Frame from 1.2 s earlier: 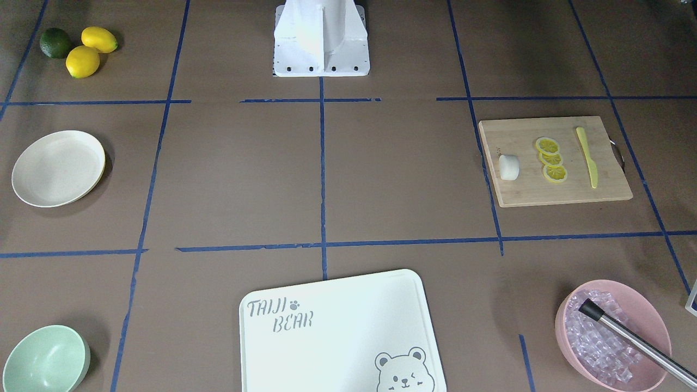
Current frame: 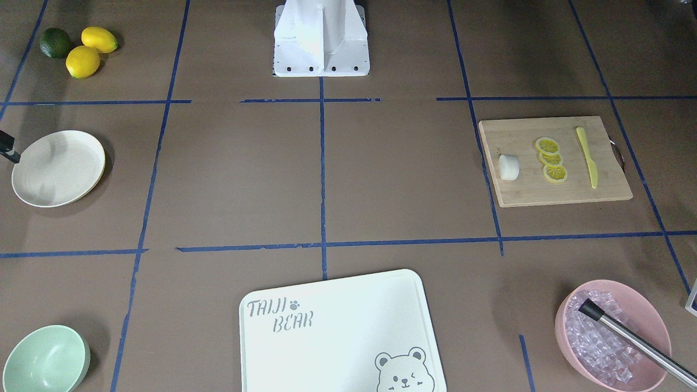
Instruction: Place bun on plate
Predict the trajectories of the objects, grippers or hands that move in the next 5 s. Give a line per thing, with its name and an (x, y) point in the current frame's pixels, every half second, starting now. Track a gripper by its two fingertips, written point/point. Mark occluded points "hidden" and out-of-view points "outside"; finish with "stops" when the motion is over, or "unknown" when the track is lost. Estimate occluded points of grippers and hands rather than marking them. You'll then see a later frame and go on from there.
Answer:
round white plate: (59, 169) (67, 167) (76, 165) (84, 162) (180, 166) (263, 169) (298, 172) (332, 174) stops
robot's right gripper: (23, 162)/outside (45, 166)/(12, 173) (40, 171)/(32, 173) (50, 169)/(48, 170) (124, 180)/(123, 181) (247, 177)/(245, 178) (294, 174)/(292, 174) (289, 170)/(262, 171) (206, 165)/(162, 168) (66, 157)/(14, 170) outside

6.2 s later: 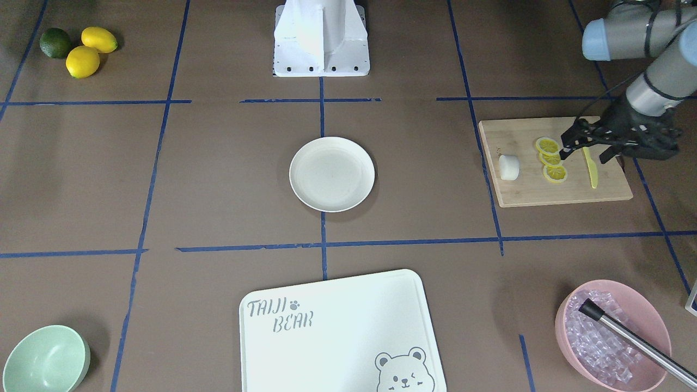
small white bun: (509, 168) (509, 168) (509, 168) (509, 168) (494, 168) (455, 168) (381, 165) (337, 165) (320, 169) stops
robot's left gripper: (602, 161)/(564, 157) (531, 167)/(496, 163) (526, 172)/(491, 169) (521, 174)/(497, 173) (509, 175)/(503, 175) (472, 177)/(465, 177) (386, 169)/(380, 169) (330, 172)/(323, 173) (333, 172)/(311, 176) (348, 171)/(312, 178) (419, 153)/(380, 151)

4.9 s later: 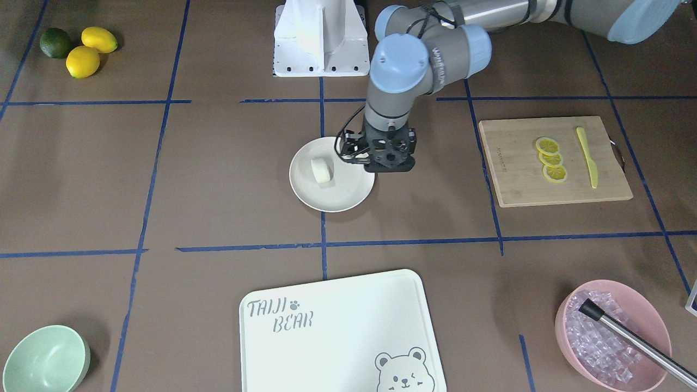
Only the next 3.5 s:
robot's left gripper: (391, 160)/(353, 161) (509, 133)/(468, 124) (667, 121)/(622, 109) outside outside outside outside outside

